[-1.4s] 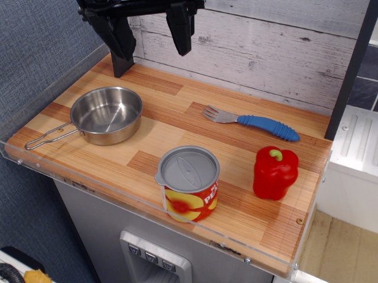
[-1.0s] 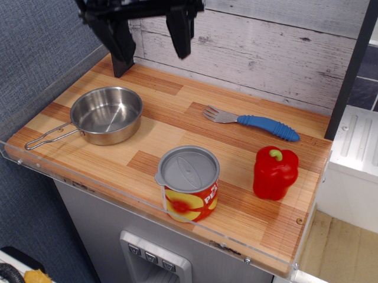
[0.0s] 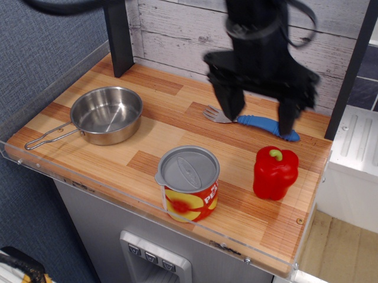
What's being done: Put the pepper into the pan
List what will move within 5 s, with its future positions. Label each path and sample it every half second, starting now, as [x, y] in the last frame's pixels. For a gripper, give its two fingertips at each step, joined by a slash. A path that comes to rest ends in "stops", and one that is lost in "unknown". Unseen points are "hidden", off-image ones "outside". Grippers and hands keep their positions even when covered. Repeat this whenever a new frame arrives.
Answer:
red bell pepper: [275, 173] [275, 173] [275, 173] [273, 173] [270, 174] [216, 140] [163, 107] [115, 90] [100, 95] [101, 101] [97, 105]
peach can with gray lid: [189, 183] [189, 183] [189, 183] [189, 183] [189, 183] [183, 182] [177, 182] stops
black gripper: [232, 119]/[285, 134] [248, 134]/[298, 153] [259, 145]/[301, 164] [263, 150]/[290, 163] [268, 155]/[280, 160] [211, 121]/[224, 124] [154, 87]/[167, 88] [104, 71]/[117, 72] [90, 75]/[102, 76] [91, 83]/[103, 82] [86, 88]/[111, 84]

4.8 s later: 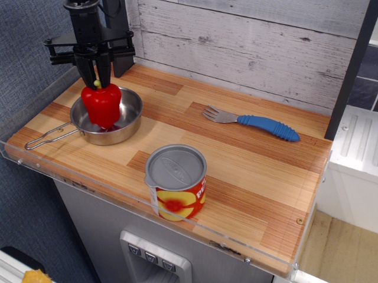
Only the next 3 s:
red bell pepper: [102, 105] [89, 105] [106, 105] [112, 110] stops
black gripper: [92, 87]/[105, 86] [78, 88]/[118, 83] [77, 87]/[122, 81] [75, 85]/[120, 78] [80, 66]/[124, 61] [87, 42]/[131, 40] [92, 28]/[135, 28]

